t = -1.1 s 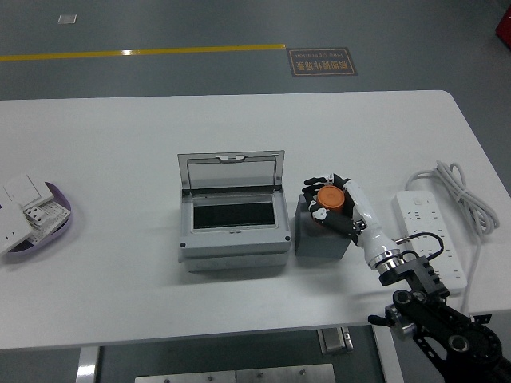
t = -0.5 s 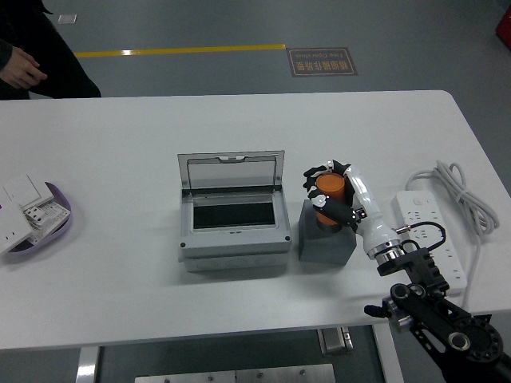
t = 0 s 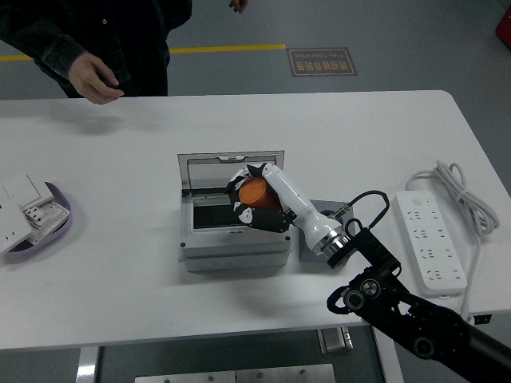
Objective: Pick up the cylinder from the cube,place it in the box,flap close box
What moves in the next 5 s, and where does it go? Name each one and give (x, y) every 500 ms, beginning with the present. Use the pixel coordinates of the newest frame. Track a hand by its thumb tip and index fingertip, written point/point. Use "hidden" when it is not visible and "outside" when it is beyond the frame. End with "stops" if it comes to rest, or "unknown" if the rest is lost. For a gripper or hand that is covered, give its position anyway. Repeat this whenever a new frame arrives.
orange cylinder: (260, 197) (242, 200) (242, 201) (240, 208) (242, 213) (244, 213) hidden hidden hidden hidden hidden
transparent hinged box lid: (232, 171) (232, 171) (232, 173) (232, 172) (232, 172) (232, 172) (232, 172) (232, 172) (231, 179) (233, 209) (234, 209)
white and black robot hand: (236, 207)/(228, 187) (223, 212)/(213, 199) (224, 214)/(214, 201) (215, 219)/(206, 201) (197, 208)/(192, 182) (180, 176)/(176, 137) (194, 155)/(197, 113) (216, 162)/(216, 134) (219, 193)/(216, 162) (227, 227)/(216, 194) (280, 161)/(280, 136)
human hand on the left: (117, 84)/(123, 94) (186, 137)/(170, 169) (202, 156)/(180, 190) (201, 155)/(180, 191) (199, 155)/(180, 191) (198, 155)/(180, 191) (201, 155)/(181, 191) (200, 155)/(180, 191) (202, 159)/(180, 191) (173, 135)/(159, 168) outside
human hand on the right: (231, 6)/(240, 12) (254, 123)/(284, 148) (257, 153)/(287, 184) (258, 152)/(286, 186) (254, 168)/(279, 198) (241, 207)/(263, 227) (280, 182)/(285, 202) (262, 152)/(287, 191) (263, 150)/(292, 179) (270, 148)/(302, 168) (63, 105)/(58, 111)

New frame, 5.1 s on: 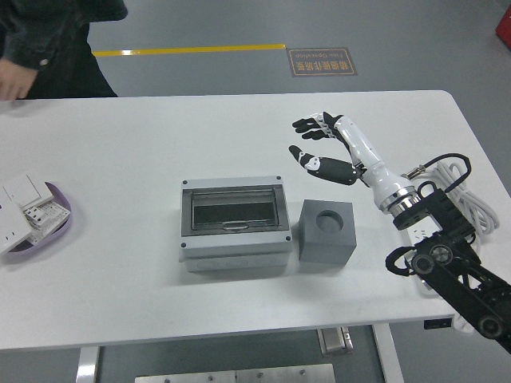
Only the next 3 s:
white and black robot hand: (291, 148)/(293, 124) (338, 138)/(341, 119) (345, 142)/(351, 121) (342, 146)/(350, 124) (341, 146)/(350, 123) (342, 141)/(350, 119) (342, 139)/(350, 117)

